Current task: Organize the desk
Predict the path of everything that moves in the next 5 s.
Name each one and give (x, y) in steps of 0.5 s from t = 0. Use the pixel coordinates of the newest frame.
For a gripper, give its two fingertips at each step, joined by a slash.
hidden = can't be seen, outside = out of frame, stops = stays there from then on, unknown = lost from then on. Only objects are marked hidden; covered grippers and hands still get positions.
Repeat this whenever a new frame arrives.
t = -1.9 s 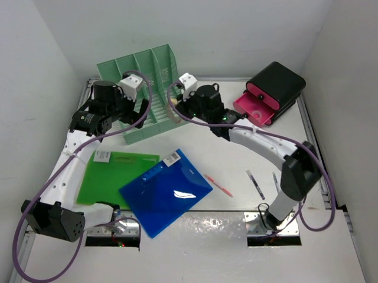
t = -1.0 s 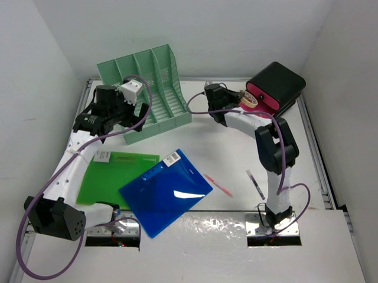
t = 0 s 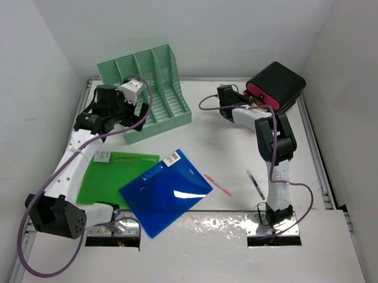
pink middle drawer: (255, 108) (255, 108) (255, 108) (255, 108) (255, 108) (255, 108) (255, 108) (255, 108) (258, 106) (265, 100) (269, 97)
robot's right gripper: (253, 103)/(254, 101) (254, 102)/(255, 101) (252, 103)/(256, 98) (250, 104)/(256, 96) (248, 105)/(258, 93) (249, 98)/(254, 94) (237, 113)/(246, 115) (237, 121)/(244, 124) (243, 112)/(250, 116) (252, 107)/(259, 109) (256, 106)/(263, 108)

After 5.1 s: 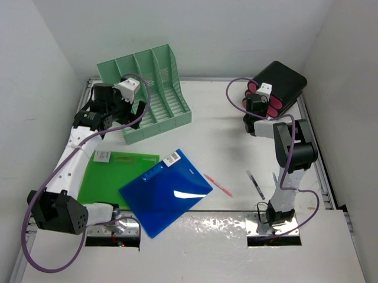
pink bottom drawer: (268, 103) (268, 103) (268, 103) (268, 103) (263, 108) (256, 114) stops
black pen: (256, 185) (256, 185) (256, 185) (256, 185) (256, 185) (256, 185) (256, 185) (256, 185) (251, 183) (246, 180) hidden
robot's left gripper: (121, 109)/(141, 119) (121, 109)/(141, 119) (120, 109)/(140, 119) (120, 109)/(140, 119) (119, 110)/(140, 120) (119, 110)/(139, 121) (121, 114)/(141, 125) (125, 118)/(143, 130) (125, 119)/(143, 132) (124, 120)/(142, 133) (124, 115)/(142, 128)
robot's right gripper: (257, 106)/(264, 108) (252, 112)/(262, 116) (253, 110)/(261, 114) (256, 111)/(260, 113) (250, 115)/(254, 117) (241, 122)/(249, 125) (228, 123)/(246, 123) (241, 171)/(257, 169) (247, 179)/(248, 178) (238, 168)/(239, 167) (237, 117)/(238, 116)

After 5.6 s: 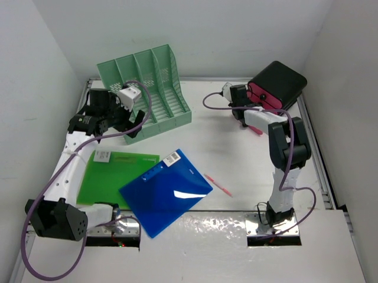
red pen: (219, 186) (219, 186) (219, 186) (219, 184) (220, 183) hidden hidden hidden hidden (252, 119) (252, 119)
robot's left gripper: (123, 115)/(141, 128) (123, 116)/(141, 128) (121, 115)/(140, 127) (121, 116)/(140, 129) (121, 117)/(140, 130) (122, 119)/(141, 132) (124, 121)/(142, 133) (124, 121)/(142, 133) (126, 120)/(144, 133) (129, 121)/(145, 135) (129, 120)/(144, 136)
robot's right gripper: (250, 106)/(251, 105) (248, 112)/(255, 104) (212, 132)/(227, 118) (216, 187)/(223, 178) (220, 178)/(220, 178) (236, 109)/(236, 108) (250, 110)/(250, 110) (250, 113)/(254, 107) (248, 124)/(268, 116) (266, 170)/(281, 172) (271, 179)/(277, 179)

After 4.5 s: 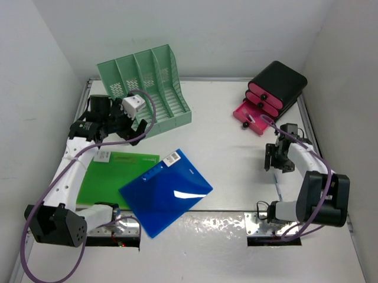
pink bottom drawer: (255, 115) (255, 115) (255, 115) (255, 115) (255, 115) (255, 115) (255, 115) (255, 115) (258, 112) (263, 108) (267, 102)
light blue pen: (278, 187) (277, 187) (272, 179) (262, 167) hidden hidden hidden hidden hidden hidden hidden
robot's left gripper: (129, 121)/(145, 135) (129, 120)/(144, 136) (127, 120)/(143, 135) (126, 119)/(142, 134) (122, 113)/(139, 127) (121, 115)/(138, 128) (119, 113)/(137, 127) (118, 114)/(136, 127) (117, 114)/(135, 127) (116, 112)/(135, 126) (115, 110)/(134, 123)
robot's right gripper: (266, 170)/(281, 172) (271, 179)/(277, 179) (275, 173)/(276, 173) (253, 133)/(254, 133) (249, 105)/(250, 104) (248, 104)/(251, 101) (248, 108)/(251, 106) (241, 132)/(246, 133) (242, 125)/(246, 128) (246, 119)/(251, 121) (253, 113)/(257, 114)

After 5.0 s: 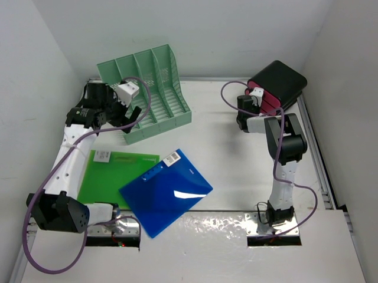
blue plastic folder: (165, 193) (165, 193) (165, 193) (165, 193) (165, 193) (164, 196) (163, 201) stops
robot's left gripper: (116, 110)/(134, 124) (116, 109)/(135, 123) (121, 112)/(139, 126) (142, 134)/(153, 152) (136, 154)/(149, 169) (128, 147)/(143, 161) (131, 147)/(146, 159) (145, 145)/(156, 159) (159, 155)/(166, 169) (155, 156)/(164, 172) (153, 154)/(162, 170)
robot's right gripper: (253, 113)/(257, 114) (253, 114)/(258, 115) (243, 106)/(259, 107) (232, 156)/(247, 156) (192, 158)/(203, 152) (174, 158)/(182, 153) (177, 161)/(177, 161) (180, 161)/(180, 160) (183, 158)/(183, 158) (176, 162)/(182, 155) (179, 167)/(184, 162)

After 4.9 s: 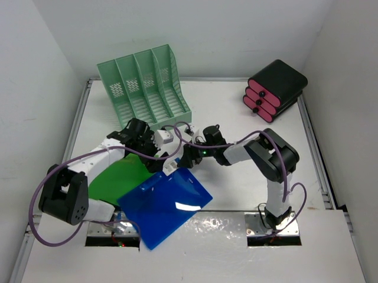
blue plastic folder: (164, 203) (164, 203) (162, 204) (162, 204) (162, 203) (161, 204) (163, 193) (167, 165) (172, 134) (178, 126) (181, 122)
robot's left gripper: (153, 155)/(162, 170) (152, 152)/(162, 168) (153, 151)/(162, 167) (158, 156)/(165, 171) (161, 157)/(167, 172) (165, 165)/(168, 177) (168, 168)/(169, 169) (170, 134)/(170, 136) (168, 107)/(170, 108) (170, 99)/(171, 100) (168, 95)/(169, 97)
robot's right gripper: (177, 165)/(183, 160) (180, 170)/(184, 166) (179, 168)/(181, 167) (181, 167)/(181, 167) (180, 165)/(180, 165) (178, 164)/(178, 164) (180, 168)/(182, 165) (207, 155)/(220, 142) (214, 142)/(225, 133) (209, 126)/(216, 114) (203, 122)/(203, 121)

